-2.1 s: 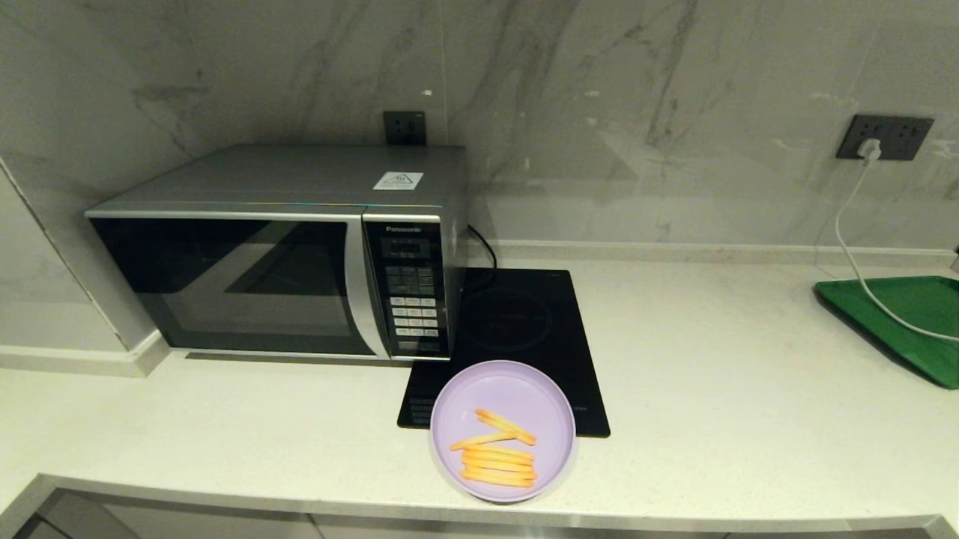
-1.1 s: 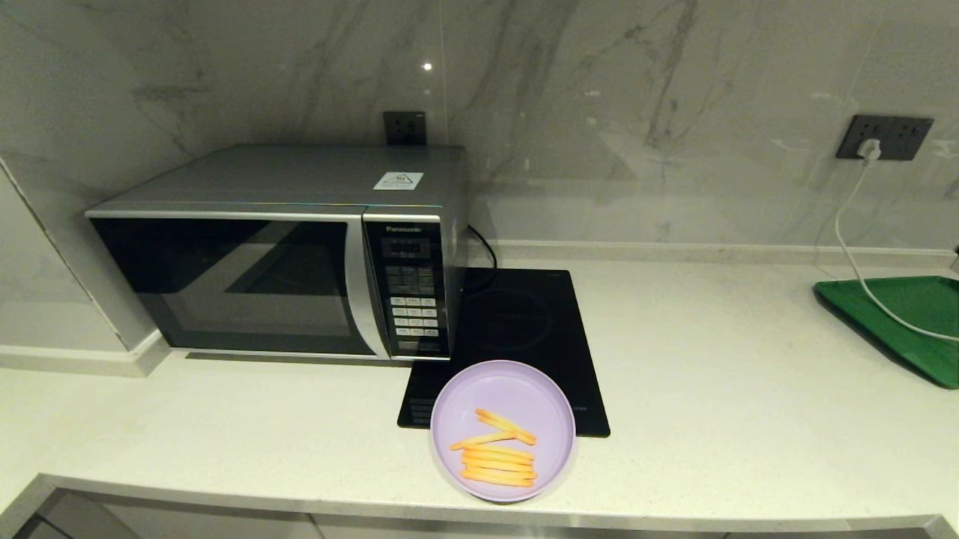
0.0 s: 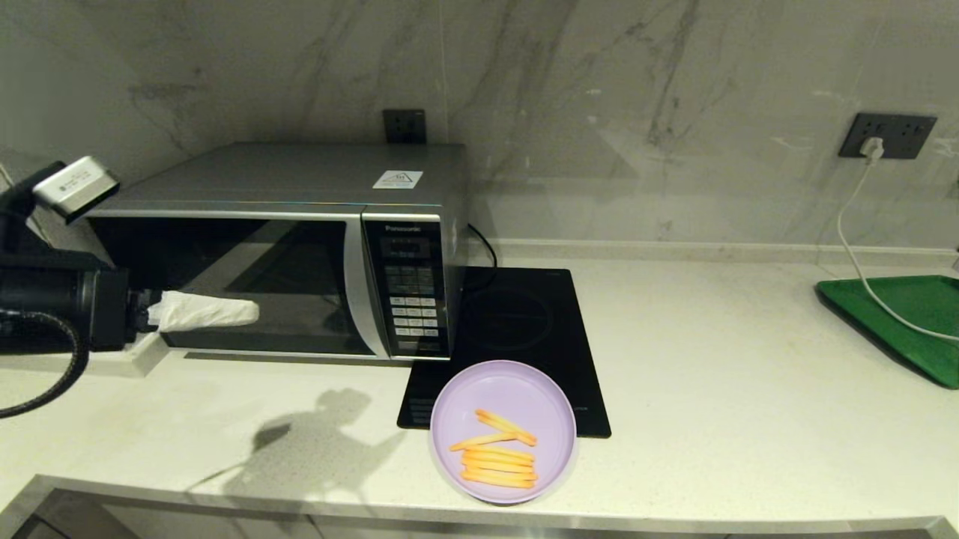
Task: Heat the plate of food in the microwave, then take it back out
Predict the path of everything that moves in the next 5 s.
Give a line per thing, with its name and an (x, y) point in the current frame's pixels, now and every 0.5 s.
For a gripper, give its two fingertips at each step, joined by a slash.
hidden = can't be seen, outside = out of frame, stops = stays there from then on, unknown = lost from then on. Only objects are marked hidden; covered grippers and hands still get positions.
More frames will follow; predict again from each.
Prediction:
robot's left gripper: (221, 305)/(256, 303) (285, 313)/(287, 328) (315, 306)/(319, 327) (328, 310)/(335, 330) (342, 311)/(349, 334) (346, 305)/(353, 329) (357, 304)/(364, 329) (364, 308)/(367, 332) (369, 316)/(371, 339) (366, 319)/(359, 338) (356, 322)/(344, 337)

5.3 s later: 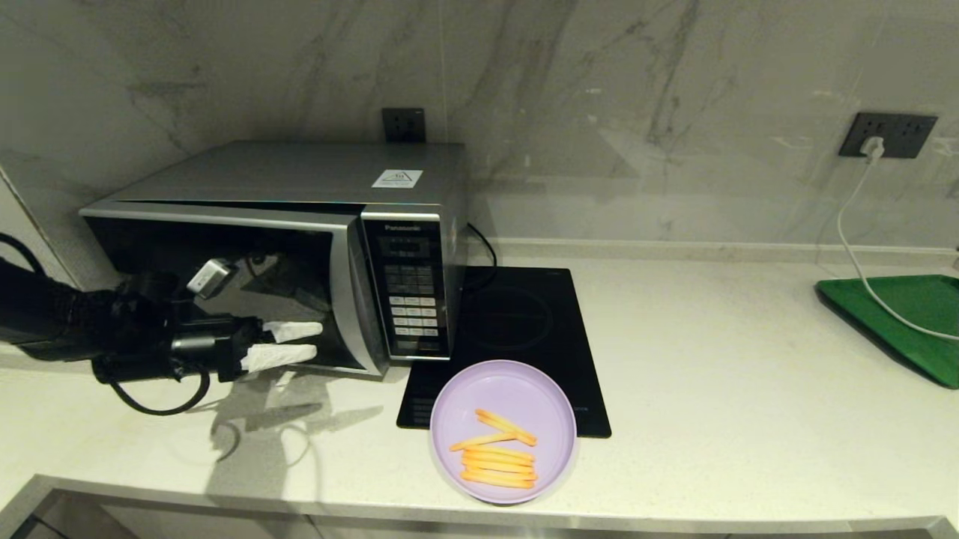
microwave door: (246, 290) (246, 290) (246, 290) (246, 290) (246, 290) (246, 290) (246, 290) (242, 295) (238, 300) (188, 336) (70, 380)
robot's left gripper: (324, 329)/(319, 349) (204, 344)/(216, 356) (136, 297)/(138, 297) (171, 179)/(174, 179) (223, 123)/(226, 123) (276, 186)/(278, 186) (309, 188)/(311, 189) (322, 201)/(323, 201) (301, 205)/(303, 205) (195, 242)/(197, 243) (95, 218)/(98, 218)

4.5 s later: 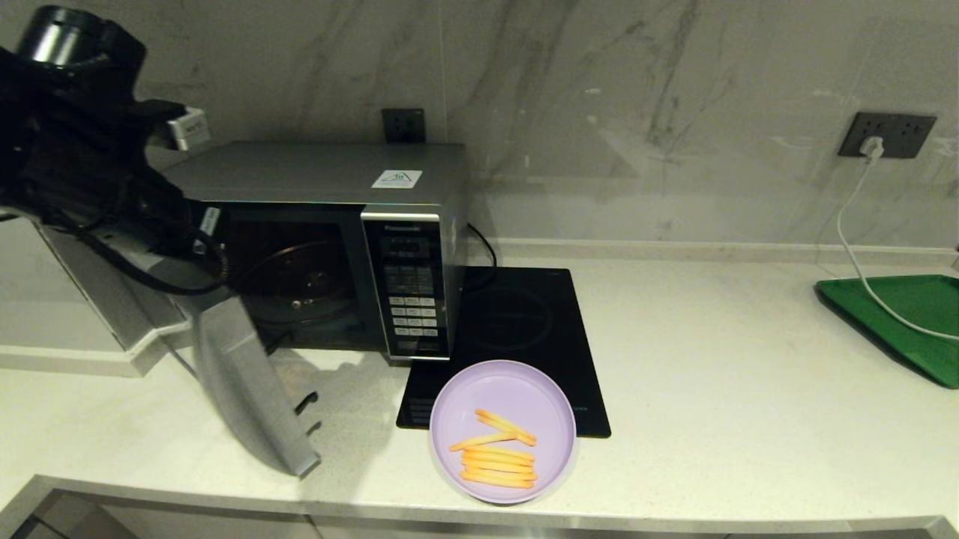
microwave door: (196, 332) (71, 381) (58, 367) (61, 373) (63, 376) (60, 370) stops
robot's left gripper: (207, 242)/(209, 243) (95, 215)/(98, 215) (36, 297)/(39, 297) outside outside outside (161, 333)/(164, 333) (314, 414)/(374, 412) (353, 408)/(424, 400) (363, 409)/(437, 401) (373, 411)/(446, 404)

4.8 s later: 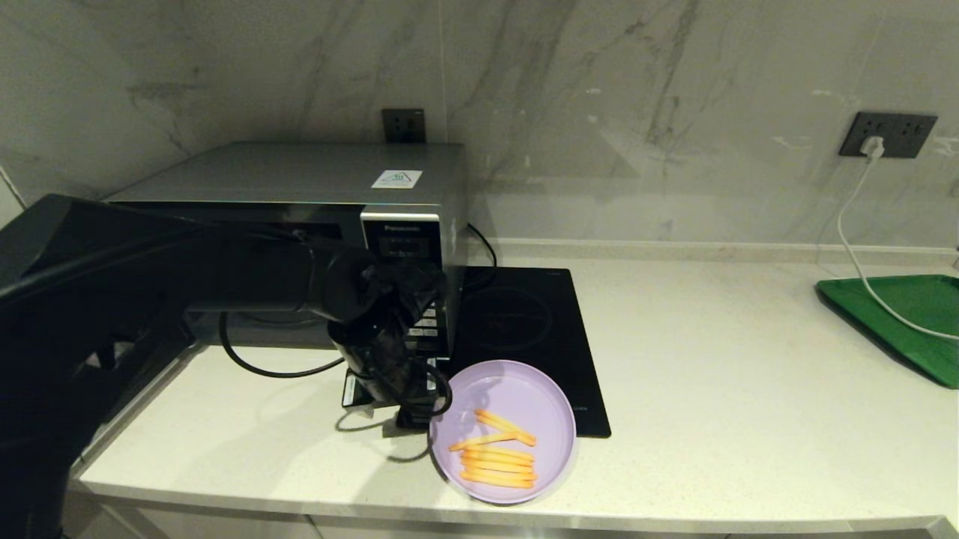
purple plate of fries: (502, 430) (498, 433) (494, 436) (480, 450) (466, 464) (455, 474) (482, 431) (478, 427) (487, 427) (496, 428) (496, 429)
robot's left gripper: (369, 408)/(442, 400) (373, 417)/(446, 411) (371, 420)/(443, 417) (373, 421)/(445, 418) (378, 421)/(450, 419) (392, 423)/(437, 422) (408, 423)/(420, 423) (404, 421)/(416, 421) (414, 414)/(419, 414) (425, 419)/(429, 418) (424, 418)/(427, 417)

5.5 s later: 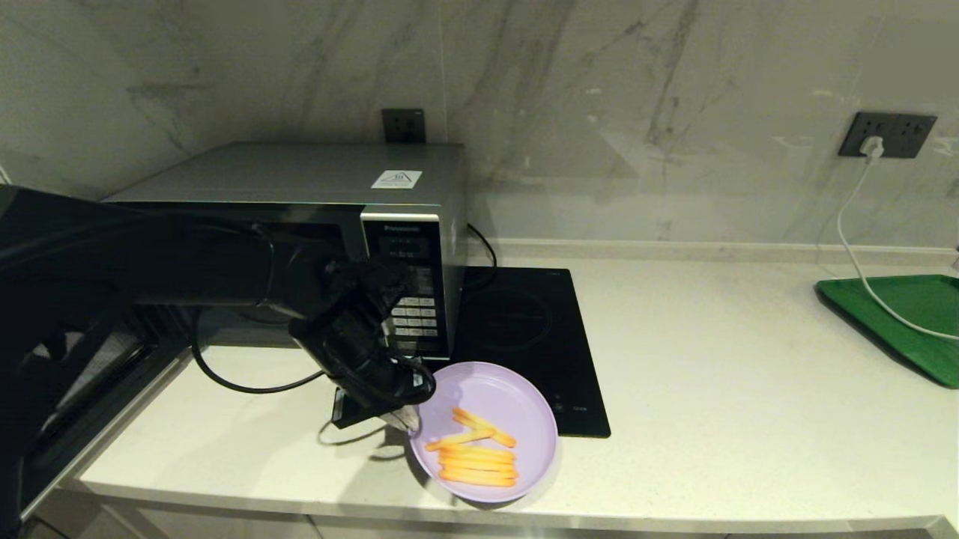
purple plate of fries: (482, 431) (445, 424) (398, 415) (327, 387) (261, 349) (254, 313) (280, 296) (292, 266) (295, 268) (297, 275) (298, 280)
robot's left gripper: (408, 421)/(411, 420) (368, 427)/(370, 425) (317, 425)/(320, 423) (246, 419)/(249, 416) (179, 388)/(181, 386) (195, 345)/(196, 342) (238, 328)/(239, 326) (262, 301)/(263, 299) (265, 297)/(265, 295) (266, 304)/(267, 302) (267, 309)/(268, 307)

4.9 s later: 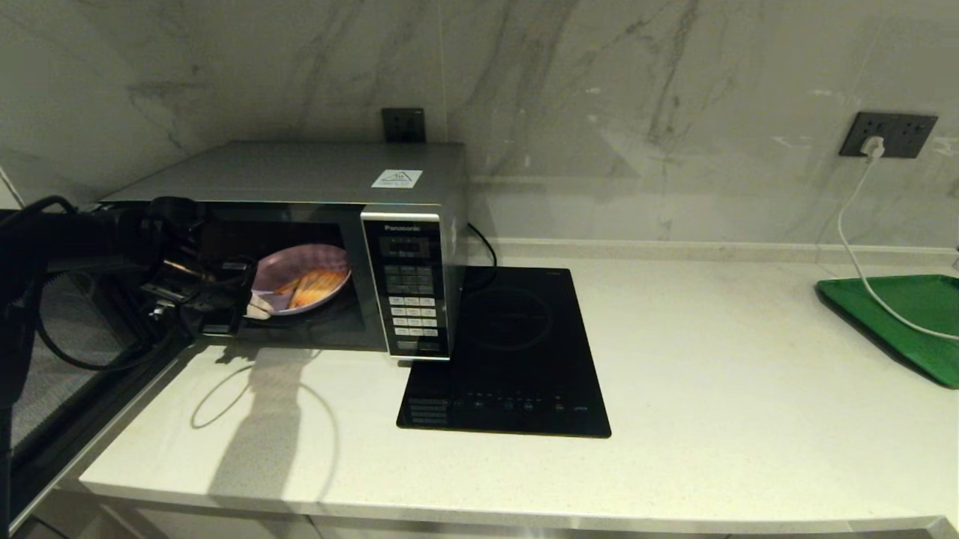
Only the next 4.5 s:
robot's left gripper: (267, 309)/(268, 307) (270, 312)/(270, 310) (269, 304)/(270, 302) (266, 296)/(267, 294) (266, 305)/(267, 303) (266, 318)/(273, 297) (255, 324)/(270, 280) (236, 317)/(260, 260) (199, 331)/(214, 307) outside

